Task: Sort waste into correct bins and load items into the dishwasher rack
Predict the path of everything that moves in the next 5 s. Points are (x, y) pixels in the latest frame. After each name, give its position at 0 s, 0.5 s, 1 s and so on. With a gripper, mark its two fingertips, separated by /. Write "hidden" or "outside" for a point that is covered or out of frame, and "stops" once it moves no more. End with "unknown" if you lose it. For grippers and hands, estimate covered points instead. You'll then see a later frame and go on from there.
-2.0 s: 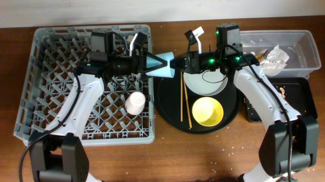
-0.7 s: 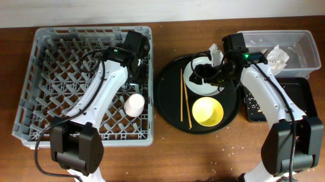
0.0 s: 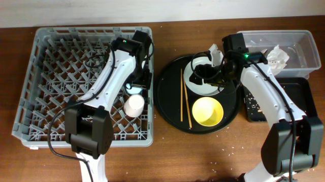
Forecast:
light grey plate: (206, 76) (206, 76) (206, 76) (198, 70) (141, 33) (113, 47) stops
yellow bowl: (208, 111) (208, 111) (208, 111) (208, 112) (207, 114) (207, 114) (207, 114) (195, 95) (176, 64) (134, 36) (132, 41)
robot's left gripper: (126, 85)/(146, 87) (149, 58)/(172, 62) (184, 77)/(195, 76) (190, 78)/(190, 78) (118, 26)/(118, 26) (91, 32)/(91, 32) (119, 49)/(133, 49) (191, 101)/(202, 105) (179, 83)/(179, 83) (112, 28)/(112, 28) (124, 39)/(124, 39)
robot's right gripper: (190, 79)/(207, 81) (234, 50)/(257, 58) (237, 53)/(262, 62) stops

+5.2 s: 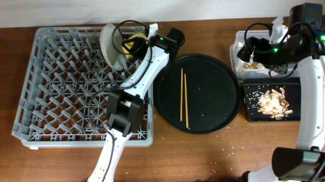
yellow bowl: (135, 46) (139, 54) stops
wooden chopstick: (182, 95) (182, 95) (180, 94) (170, 94) (129, 94) (109, 99) (101, 109) stops
wooden chopstick: (186, 101) (186, 101) (186, 101) (187, 101) (187, 101) (187, 101) (187, 101) (187, 101) (188, 90) (128, 78) (105, 96)
robot's left gripper: (124, 44)/(130, 49) (166, 56)/(181, 60) (178, 85)/(186, 86) (182, 87)/(182, 87) (131, 60)/(131, 60) (102, 84)/(116, 84) (172, 82)/(183, 85) (187, 102)/(193, 103) (190, 101)/(190, 101) (130, 73)/(130, 73) (96, 96)/(109, 96)

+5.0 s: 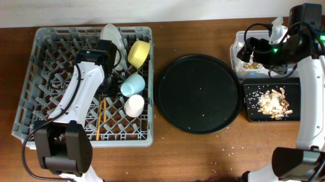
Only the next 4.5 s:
robot's left gripper: (96, 96)/(109, 96) (90, 65)/(122, 63) (91, 64)/(122, 63) (91, 65)/(122, 64) (91, 65)/(123, 64) (91, 65)/(123, 64) (73, 94)/(106, 95) (79, 117)/(108, 116) stops
robot's right gripper: (238, 55)/(262, 64) (238, 55)/(262, 64) (222, 57)/(249, 60) (217, 92)/(245, 83) (215, 114)/(241, 106) stops

